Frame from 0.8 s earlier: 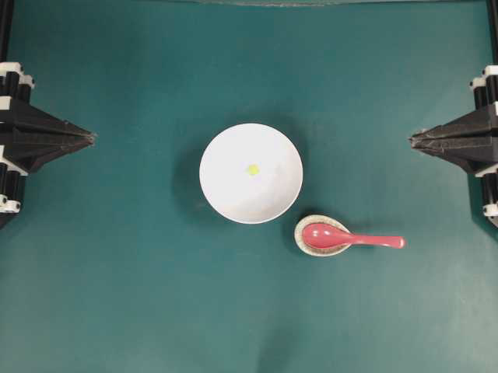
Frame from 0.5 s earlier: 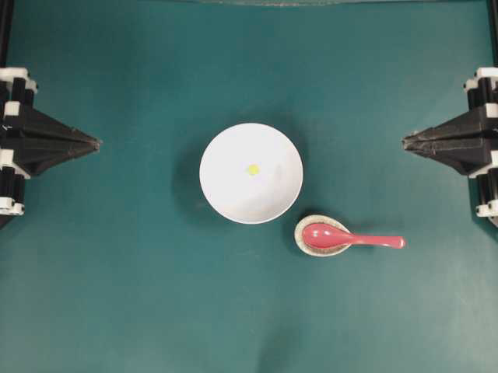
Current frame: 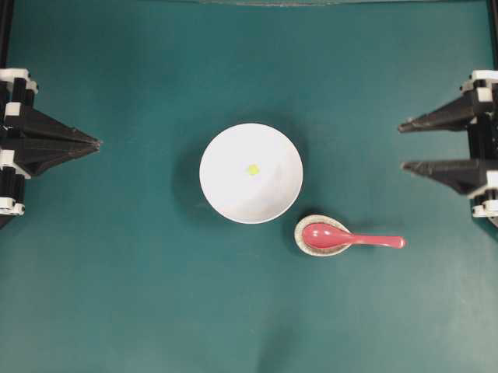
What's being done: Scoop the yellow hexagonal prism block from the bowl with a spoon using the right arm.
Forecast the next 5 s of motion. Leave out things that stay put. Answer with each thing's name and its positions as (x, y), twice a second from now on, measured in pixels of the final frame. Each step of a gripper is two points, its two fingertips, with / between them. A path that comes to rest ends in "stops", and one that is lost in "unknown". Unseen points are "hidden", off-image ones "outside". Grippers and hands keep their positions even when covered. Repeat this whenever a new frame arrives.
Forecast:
red spoon: (347, 238) (347, 238) (347, 238) (347, 238) (347, 238) (347, 238) (347, 238) (342, 227) (330, 207) (299, 177) (284, 172)
robot's left gripper: (96, 144)/(95, 152) (96, 144)/(95, 152) (96, 143)/(95, 151) (97, 132)/(97, 140) (97, 132)/(97, 140) (97, 133)/(97, 141) (98, 134)/(98, 142) (98, 134)/(98, 142) (98, 134)/(98, 142) (98, 132)/(98, 140) (98, 126)/(98, 134)
robot's right gripper: (410, 179)/(406, 116) (377, 206)/(371, 149) (364, 243)/(356, 192) (361, 259)/(359, 210) (360, 261)/(359, 214) (361, 257)/(360, 218) (361, 251)/(360, 223) (367, 249)/(365, 220) (346, 222)/(346, 192) (314, 186)/(317, 159) (295, 184)/(299, 158)

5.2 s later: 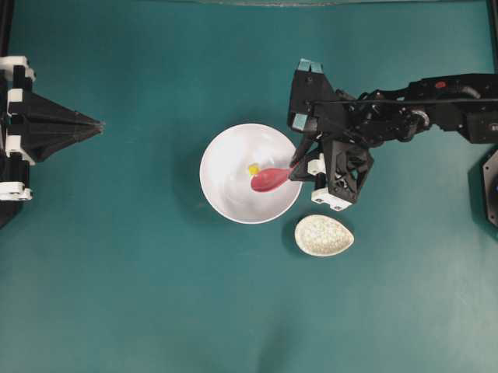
red spoon: (281, 175) (285, 169) (282, 171) (271, 170) (261, 167) (253, 164) (244, 161) (245, 156) (245, 151) (248, 146) (261, 140)
yellow hexagonal block: (253, 169) (253, 169) (252, 169) (241, 167) (232, 166) (224, 165) (216, 164) (214, 158) (212, 152) (213, 146) (227, 139)
robot's right gripper: (295, 185)/(298, 159) (300, 179)/(303, 153) (295, 180)/(298, 154) (284, 180)/(287, 155) (270, 172)/(274, 146) (259, 166)/(263, 140) (253, 170)/(256, 143) (253, 170)/(257, 143) (255, 173)/(259, 145) (263, 158)/(267, 127) (293, 149)/(296, 115)

